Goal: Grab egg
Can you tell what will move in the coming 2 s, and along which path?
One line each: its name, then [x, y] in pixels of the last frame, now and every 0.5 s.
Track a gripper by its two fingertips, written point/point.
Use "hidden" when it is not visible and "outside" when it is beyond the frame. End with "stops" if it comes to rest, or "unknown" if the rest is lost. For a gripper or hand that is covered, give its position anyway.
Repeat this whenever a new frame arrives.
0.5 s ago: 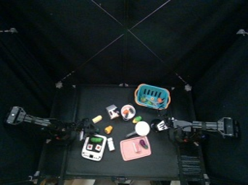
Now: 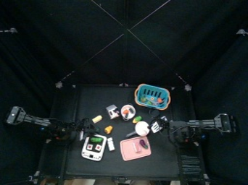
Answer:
robot's right gripper: [148, 128]/[153, 123] [144, 134]/[147, 127] [142, 135]/[146, 128] stops

